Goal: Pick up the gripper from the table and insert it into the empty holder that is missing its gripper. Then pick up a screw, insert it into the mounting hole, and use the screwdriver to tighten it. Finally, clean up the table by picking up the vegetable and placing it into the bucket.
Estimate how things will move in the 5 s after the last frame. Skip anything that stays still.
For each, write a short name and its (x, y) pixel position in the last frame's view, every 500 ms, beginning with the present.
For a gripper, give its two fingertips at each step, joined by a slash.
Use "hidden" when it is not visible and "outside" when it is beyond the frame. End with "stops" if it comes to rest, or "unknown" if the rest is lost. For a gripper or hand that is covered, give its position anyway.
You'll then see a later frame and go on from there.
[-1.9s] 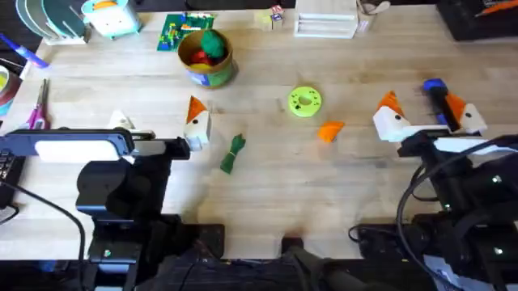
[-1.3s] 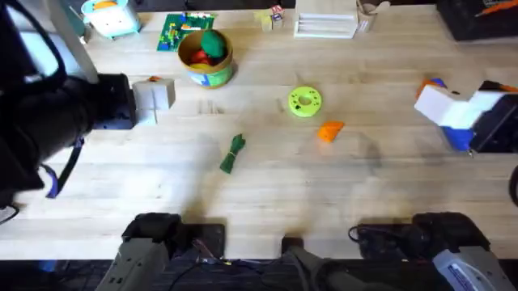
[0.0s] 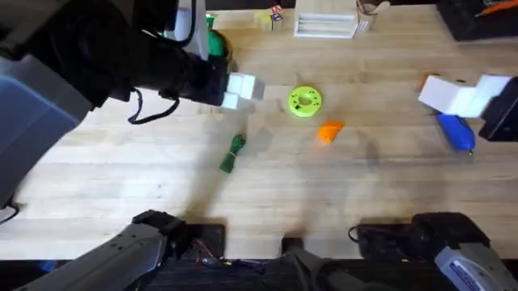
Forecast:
orange gripper finger: (330, 131) (330, 131) (330, 131) (330, 131) (330, 131) (330, 131) (330, 131) (330, 131) (330, 131) (330, 131) (333, 119)
left gripper: (251, 99)/(261, 91) (258, 73)/(272, 62) (261, 49)/(280, 31) (246, 50)/(277, 31) (217, 78)/(269, 83) (194, 101)/(262, 125) stops
right gripper: (427, 75)/(478, 82) (427, 75)/(478, 82) (427, 75)/(478, 82) (427, 75)/(478, 82) (427, 75)/(478, 82) (427, 75)/(478, 82) (426, 75)/(477, 82) (426, 73)/(477, 81) (377, 106)/(411, 100) (334, 135)/(349, 120) (332, 126)/(336, 113)

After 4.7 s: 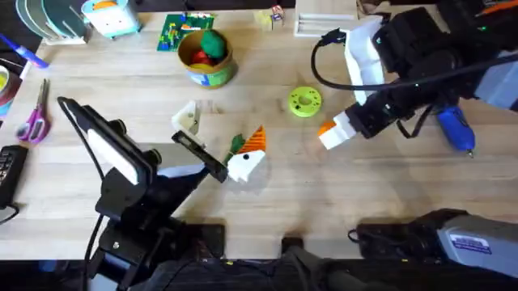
orange gripper finger: (330, 131) (335, 111) (320, 101) (277, 109) (256, 124) (241, 128) (228, 126) (219, 124) stops
left gripper: (194, 101)/(262, 125) (195, 101)/(262, 125) (200, 103)/(266, 131) (213, 107)/(277, 146) (226, 115)/(284, 160) (225, 114)/(283, 157) (217, 111)/(278, 148) (210, 109)/(273, 141) (206, 108)/(270, 136) (207, 108)/(271, 138) (209, 109)/(274, 141)
right gripper: (327, 139)/(337, 125) (335, 117)/(335, 105) (324, 106)/(318, 95) (285, 113)/(276, 102) (265, 128)/(256, 116) (250, 131)/(242, 119) (234, 128)/(224, 116) (222, 126)/(212, 114) (220, 125)/(209, 111) (224, 127)/(211, 109) (228, 128)/(213, 108)

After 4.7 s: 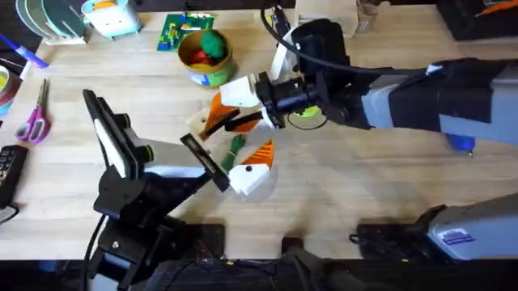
orange gripper finger: (216, 123) (219, 124) (235, 129) stops
small black screw: hidden hidden hidden (298, 107) (298, 107) hidden hidden hidden hidden hidden (282, 76)
left gripper: (207, 108)/(272, 138) (211, 109)/(275, 142) (227, 115)/(285, 160) (259, 124)/(286, 163) stops
right gripper: (226, 128)/(211, 108) (229, 128)/(215, 107) (240, 121)/(219, 106) (248, 99)/(233, 80) (274, 94)/(283, 77) (286, 106)/(300, 92) (291, 112)/(299, 103) (295, 109)/(300, 103) (296, 105)/(301, 100) (290, 92)/(295, 88) (259, 91)/(263, 87)

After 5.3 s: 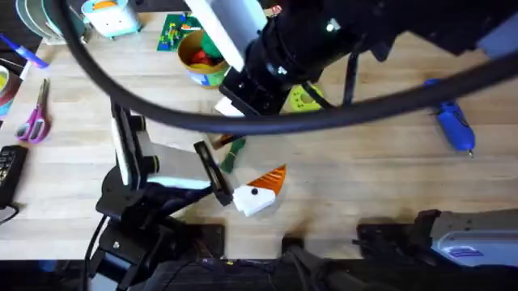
right gripper: (227, 115)/(231, 111) (218, 131)/(222, 127) (218, 131)/(222, 127) (218, 132)/(223, 127) (218, 133)/(224, 126) (224, 139)/(226, 127) (296, 108)/(293, 91) (393, 50)/(390, 34) outside (487, 66)/(516, 63) (469, 78)/(502, 72)

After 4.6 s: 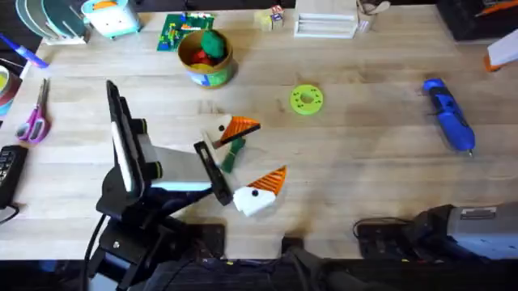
blue electric screwdriver: (450, 116) (450, 116) (450, 116) (450, 116) (450, 116) (451, 117) (471, 95) (505, 58) (487, 73) (394, 62) (300, 51)
right gripper: (487, 66)/(516, 63) (464, 80)/(498, 75) (442, 95)/(478, 86) (424, 106)/(461, 96) (427, 105)/(460, 97) (430, 104)/(459, 99) (456, 74)/(481, 72) (497, 26)/(516, 26) (486, 29)/(516, 24) (393, 29)/(416, 13) (300, 28)/(316, 2)

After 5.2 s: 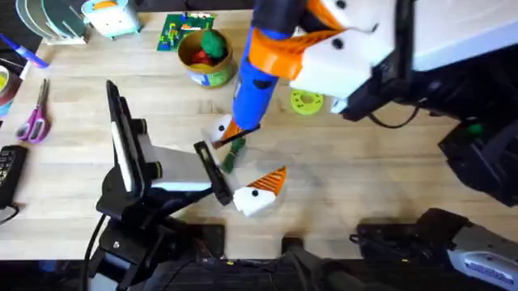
blue electric screwdriver: (263, 59) (216, 54) (213, 52) (212, 53) (210, 52) (207, 48) (210, 50) (212, 47) (214, 45) (214, 49) (235, 22)
right gripper: (250, 53)/(282, 4) (195, 59)/(215, 16) (192, 59)/(213, 18) (191, 60)/(211, 19) (189, 60)/(210, 19) (185, 53)/(207, 14) (188, 55)/(209, 15) (190, 50)/(211, 10) (192, 47)/(213, 7) (194, 52)/(214, 13) (220, 18)/(241, 5)

